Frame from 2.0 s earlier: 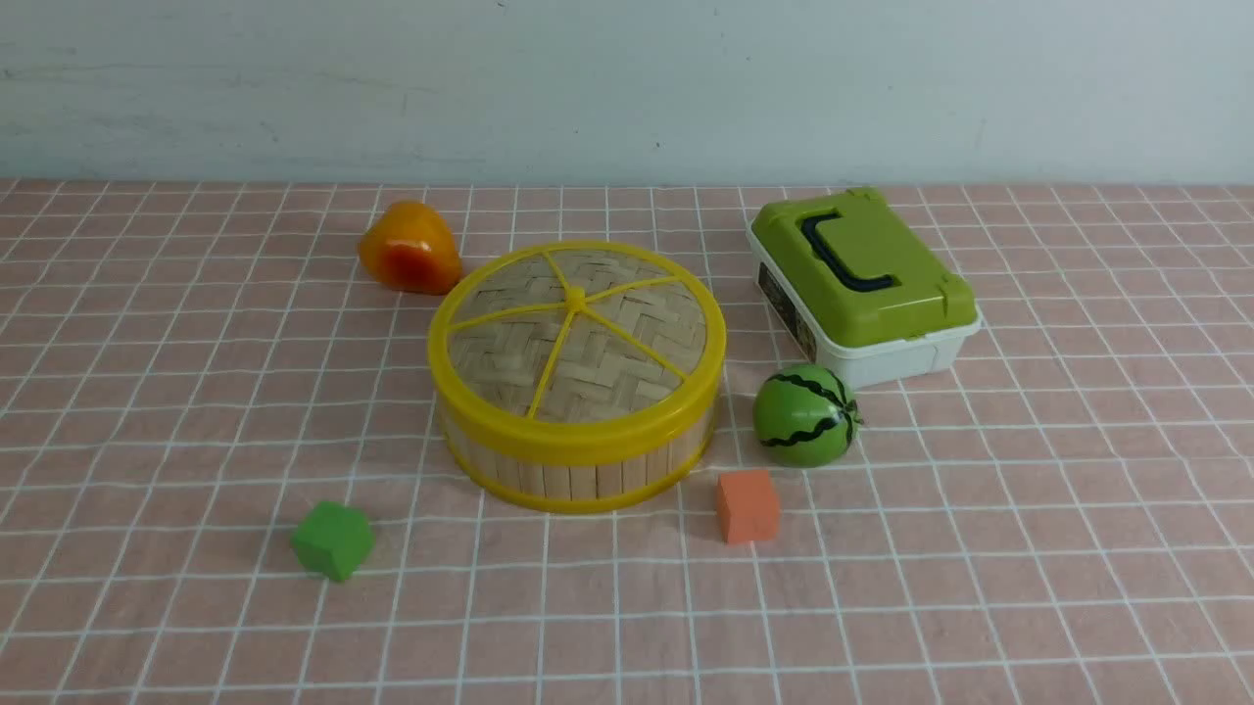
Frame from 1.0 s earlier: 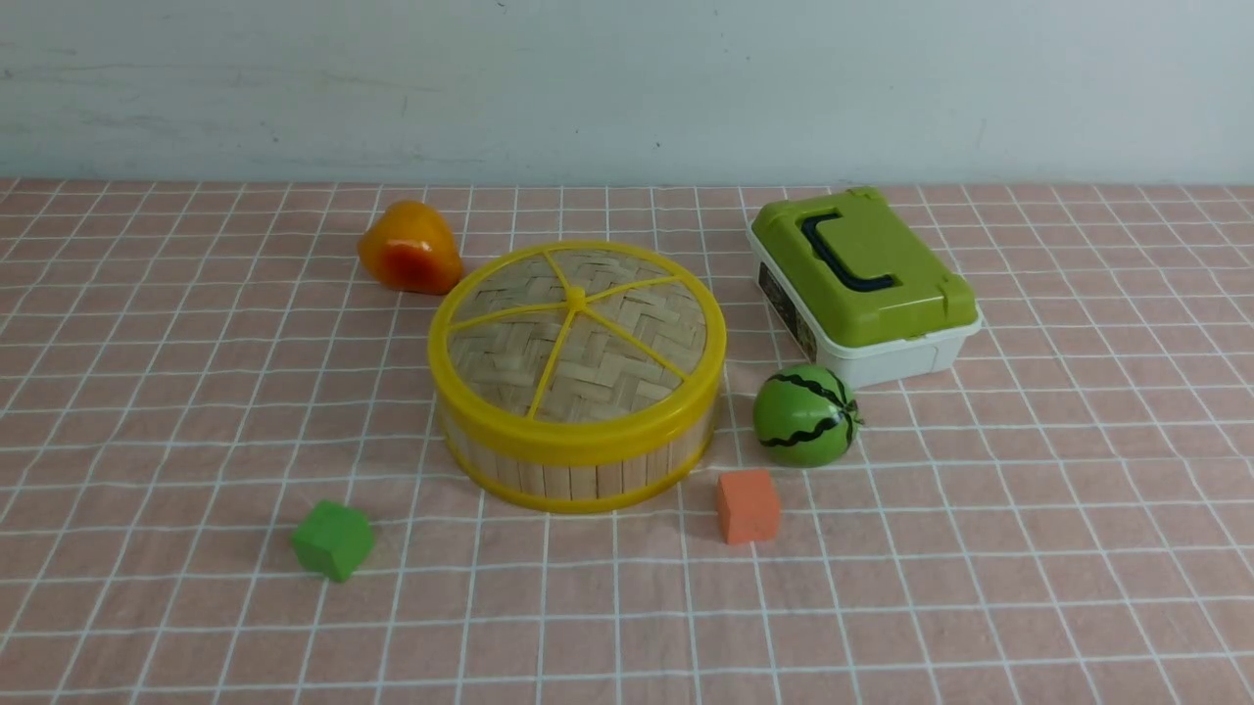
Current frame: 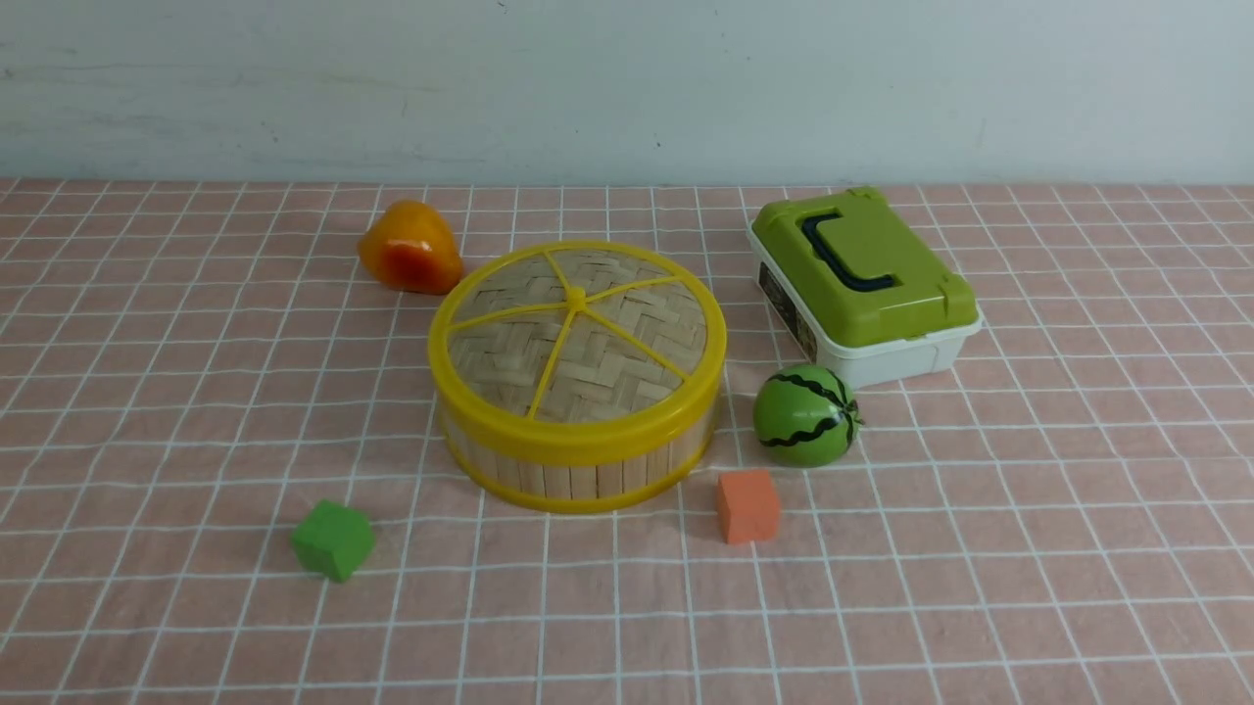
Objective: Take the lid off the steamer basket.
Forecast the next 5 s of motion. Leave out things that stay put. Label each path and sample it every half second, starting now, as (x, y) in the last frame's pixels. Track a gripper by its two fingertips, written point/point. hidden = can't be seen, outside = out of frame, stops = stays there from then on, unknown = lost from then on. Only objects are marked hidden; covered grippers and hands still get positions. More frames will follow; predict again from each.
yellow-rimmed woven steamer lid: (578, 347) (578, 347) (578, 347) (578, 347) (578, 347) (578, 347) (578, 347) (578, 347) (497, 247) (309, 212) (225, 359)
robot's left gripper: outside outside outside (433, 391)/(433, 391) (574, 252)/(574, 252) (588, 253)/(642, 258) (576, 270)/(618, 281) (591, 289)/(608, 293) (551, 150)/(568, 152) (248, 144)/(268, 146) (250, 316)/(267, 314)

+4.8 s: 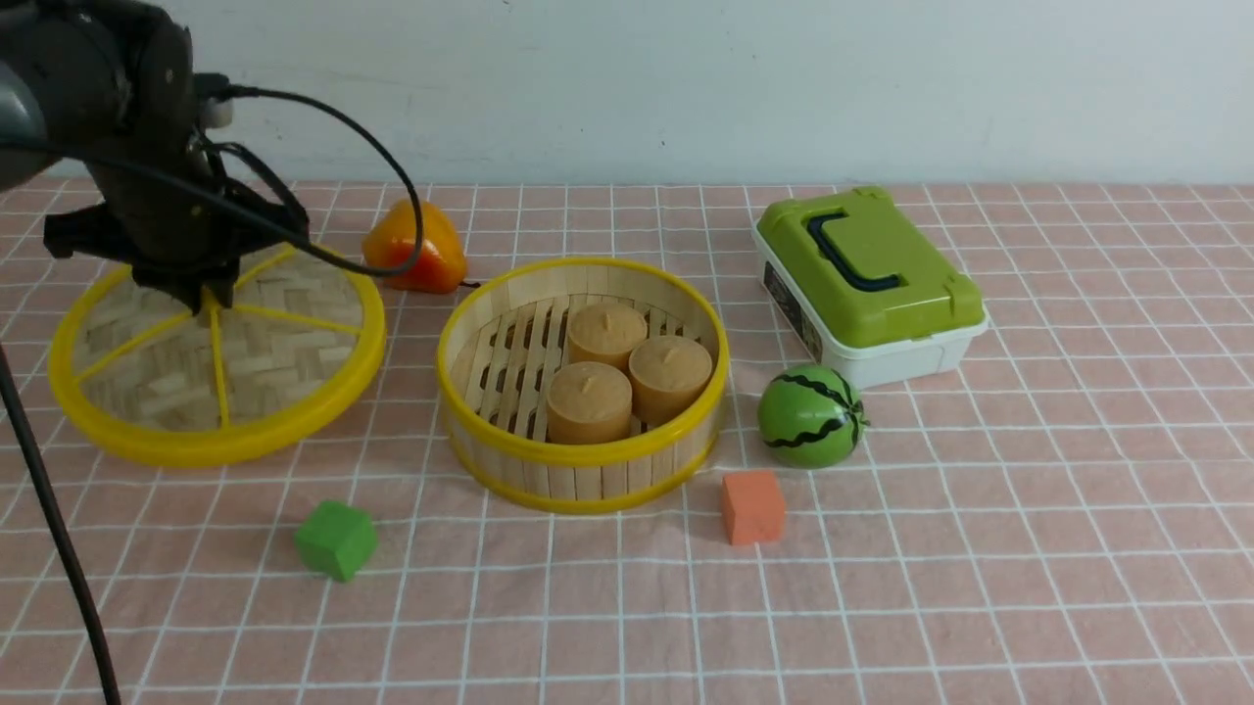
yellow-rimmed woven steamer lid: (217, 352) (237, 370) (257, 387) (268, 398) stops
robot's left gripper: (221, 281)/(239, 279) (257, 326)/(293, 321) outside outside (33, 626)/(33, 626) outside outside stops

